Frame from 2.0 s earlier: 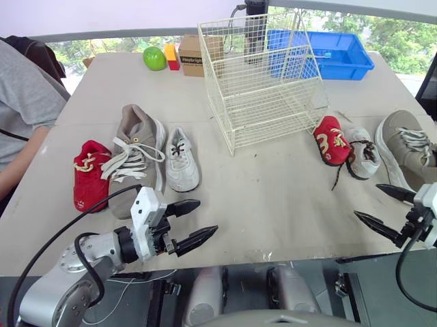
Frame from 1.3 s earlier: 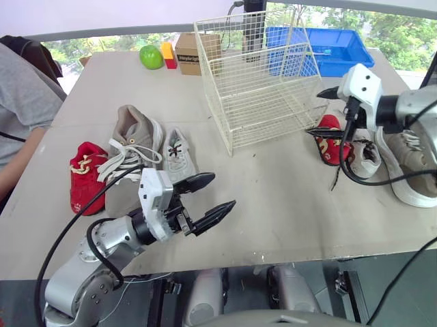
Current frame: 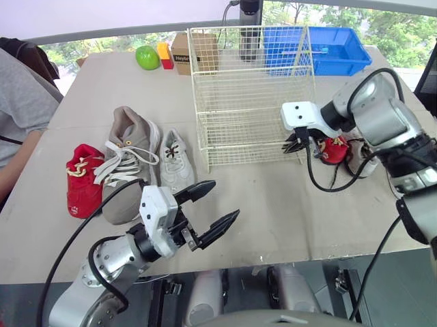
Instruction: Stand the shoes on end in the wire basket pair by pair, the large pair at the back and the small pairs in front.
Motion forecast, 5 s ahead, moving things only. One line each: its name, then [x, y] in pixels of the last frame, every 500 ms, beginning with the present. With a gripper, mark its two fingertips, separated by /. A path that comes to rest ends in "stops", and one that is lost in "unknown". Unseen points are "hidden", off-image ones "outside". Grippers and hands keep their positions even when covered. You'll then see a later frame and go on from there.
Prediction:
white wire basket: [253, 98] [255, 110] [257, 110] [260, 111] [260, 111] [258, 112] [257, 112] [256, 112] [257, 111] stops
large grey sneaker: [414, 155] [412, 157] [412, 157] [414, 159] [414, 159] [413, 158] [413, 143] [418, 68] [344, 85] [243, 142] [246, 107]
left gripper: [216, 182]/[240, 210] [222, 181]/[247, 206] [216, 183]/[240, 210] [222, 180]/[243, 211] [236, 175]/[254, 210] [251, 169]/[267, 208] [264, 156]/[278, 196] [265, 117]/[283, 141] [247, 93]/[261, 113] [224, 78]/[228, 99] [226, 55]/[233, 72]
right gripper: [284, 144]/[283, 151] [279, 163]/[277, 170] [276, 162]/[275, 179] [328, 129]/[308, 156] [364, 137]/[347, 160] [394, 158]/[384, 172] [418, 174]/[414, 181] outside outside [305, 101]/[303, 119] [289, 69]/[285, 83]

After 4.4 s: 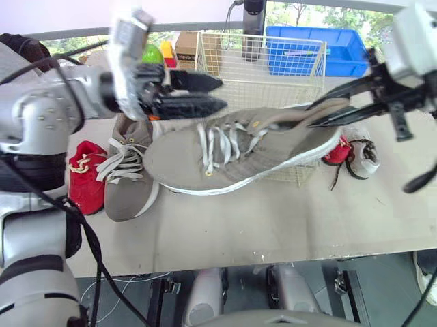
large grey sneaker: [242, 149] [246, 114] [249, 79] [251, 48] [255, 35] [283, 11] [288, 33] [290, 56] [285, 60] [287, 61] [290, 64]
large grey sneaker: [133, 162] [133, 162] [133, 161] [132, 161] [132, 161] [132, 161] [133, 160] [135, 161] [134, 161] [135, 159] [134, 129]
left gripper: [223, 82]/[227, 105] [226, 60]/[232, 78] [229, 37]/[236, 50] [230, 16]/[240, 27] [219, 20]/[238, 34] [211, 65]/[236, 75] [216, 115]/[237, 130] [204, 130]/[225, 144] [137, 145]/[159, 146] [123, 149]/[128, 150] [120, 123]/[125, 125]
right gripper: [309, 107]/[307, 126] [292, 76]/[288, 91] [276, 44]/[270, 55] [259, 17]/[251, 24] [273, 12]/[264, 16] outside [307, 10]/[300, 16] [305, 60]/[298, 68] [339, 64]/[313, 90] [288, 128]/[278, 171] [291, 128]/[280, 171]

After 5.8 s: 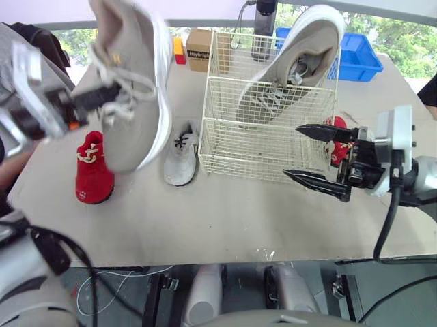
white wire basket: [270, 108] [267, 108] [265, 109] [262, 109] [260, 110] [257, 110] [258, 107] stops
large grey sneaker: [294, 68] [292, 67] [290, 67] [288, 68] [285, 69] [283, 70] [282, 65] [280, 53] stops
large grey sneaker: [133, 80] [204, 8] [249, 14] [241, 45] [236, 46] [231, 48] [232, 48] [227, 49] [217, 55] stops
small white shoe with loose brown lace: [368, 156] [366, 155] [365, 154] [363, 154] [361, 154] stops
small white shoe with brown laces: [182, 155] [180, 157] [179, 157] [179, 158] [177, 160] stops
small red shoe: [339, 142] [338, 141] [337, 141] [335, 142] [333, 141] stops
left gripper: [116, 82]/[122, 86] [182, 0]/[190, 2] [221, 6]/[229, 9] [216, 35]/[224, 51] [214, 66]/[227, 84] [213, 97]/[229, 116] [212, 119]/[230, 137] [203, 116]/[222, 130] [205, 121]/[223, 136] [215, 142]/[231, 161] [225, 163]/[238, 185]
right gripper: [296, 129]/[283, 171] [315, 104]/[290, 143] [332, 97]/[297, 134] [338, 93]/[301, 127] [339, 73]/[301, 99] [340, 54]/[301, 72] [315, 48]/[301, 55] [308, 28]/[300, 31] [311, 35]/[303, 38] [332, 80]/[323, 84] [352, 124]/[342, 130]

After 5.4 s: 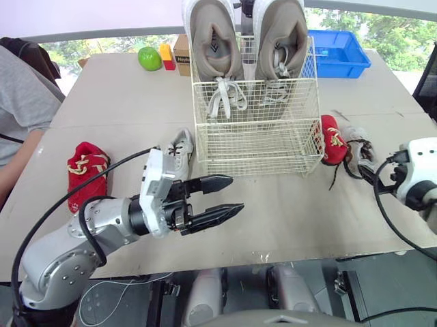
small white shoe with loose brown lace: [358, 152] [368, 152] [379, 166] [278, 186] [250, 176] [252, 125] [266, 79] [286, 60] [294, 61] [285, 106] [281, 108]
left gripper: [233, 179]/[244, 205] [237, 169]/[250, 192] [250, 154]/[259, 173] [256, 151]/[258, 173] [245, 155]/[248, 167] [244, 112]/[249, 122] [239, 95]/[247, 105] [225, 132]/[236, 145] [222, 156]/[235, 174] [210, 157]/[225, 173] [188, 163]/[205, 175]
right gripper: [369, 160]/[358, 166] [377, 155]/[364, 162] [405, 172]/[399, 181] [310, 167]/[312, 186] [280, 150]/[286, 174] [280, 108]/[266, 125] [294, 71]/[268, 81] [316, 49]/[298, 60] [314, 52]/[301, 62] [299, 97]/[287, 104] [313, 102]/[299, 123]

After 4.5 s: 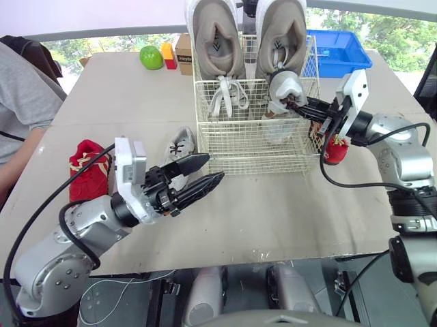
large grey sneaker: [218, 55] [224, 54] [225, 54] [226, 53] [227, 53] [226, 53] stops
small white shoe with brown laces: [178, 159] [181, 159] [181, 133] [180, 107] [180, 82] [212, 57] [230, 88] [225, 103] [226, 104] stops
small red shoe: [332, 140] [335, 141] [336, 141] [337, 141] [338, 142] [337, 141] [336, 142] [339, 145] [349, 152] [359, 159] [369, 166]
left gripper: [210, 157]/[225, 173] [188, 163]/[205, 175] [180, 136]/[194, 145] [172, 109]/[183, 115] [164, 82]/[173, 84] [189, 55]/[198, 65] [210, 89]/[219, 105] [210, 105]/[222, 123] [220, 114]/[233, 135] [230, 124]/[245, 147] [239, 134]/[256, 159]
right gripper: [299, 97]/[287, 104] [313, 102]/[299, 123] [308, 113]/[295, 142] [303, 125]/[292, 161] [298, 137]/[288, 179] [302, 134]/[288, 175] [312, 136]/[293, 174] [325, 142]/[305, 175] [344, 151]/[328, 177] [363, 159]/[350, 180] [383, 167]/[372, 182]

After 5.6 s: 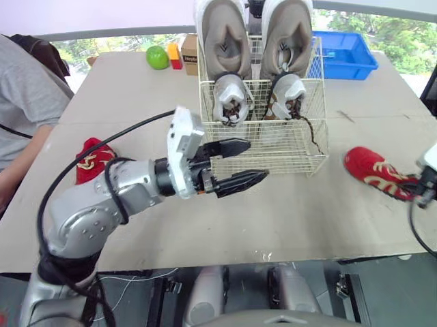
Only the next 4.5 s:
small red shoe: [380, 174] [291, 181] [247, 162] [243, 121] [259, 112] [272, 115] [285, 120] [296, 125] [299, 130] [300, 131]
left gripper: [251, 144]/[269, 172] [257, 150]/[263, 179] [249, 141]/[251, 163] [230, 119]/[235, 128] [240, 115]/[251, 124] [232, 136]/[245, 152] [223, 158]/[238, 181] [214, 178]/[231, 207] [213, 177]/[230, 208] [210, 174]/[229, 203]
right gripper: [404, 176]/[397, 185] [319, 169]/[323, 181] [288, 148]/[291, 169] [305, 116]/[297, 151] [280, 109]/[255, 130] [290, 113]/[269, 131] [302, 118]/[287, 134] [313, 123]/[303, 138] [316, 129]/[306, 144] [313, 132]/[305, 153]

